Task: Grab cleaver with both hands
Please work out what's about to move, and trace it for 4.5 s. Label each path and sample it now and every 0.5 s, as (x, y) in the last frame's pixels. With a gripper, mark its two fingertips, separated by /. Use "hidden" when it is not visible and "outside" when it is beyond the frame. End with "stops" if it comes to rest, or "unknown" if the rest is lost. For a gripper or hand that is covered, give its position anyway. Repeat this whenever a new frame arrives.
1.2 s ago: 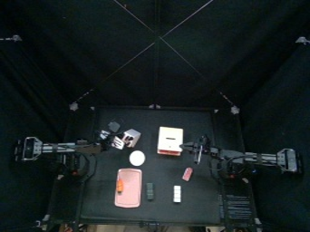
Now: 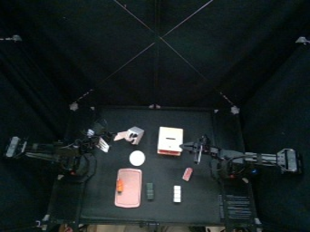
pink-bladed toy cleaver: (120, 136) (123, 142) (130, 156) (131, 166) (132, 172) (131, 176) (130, 177) (128, 179) (127, 180) (125, 180)
robot's left gripper: (114, 136)/(117, 139) (115, 142)/(117, 146) (121, 153)/(122, 158) (122, 167)/(121, 172) (124, 169)/(123, 175) (121, 177)/(121, 182) (120, 177)/(120, 182) (117, 180)/(118, 185) stops
robot's right gripper: (181, 146)/(181, 146) (181, 147)/(181, 147) (181, 149)/(181, 149) (179, 157)/(179, 157) (172, 161)/(172, 161) (163, 168)/(163, 168) (149, 175)/(149, 175) (139, 183)/(139, 174) (136, 186)/(136, 177) (135, 182)/(135, 181)

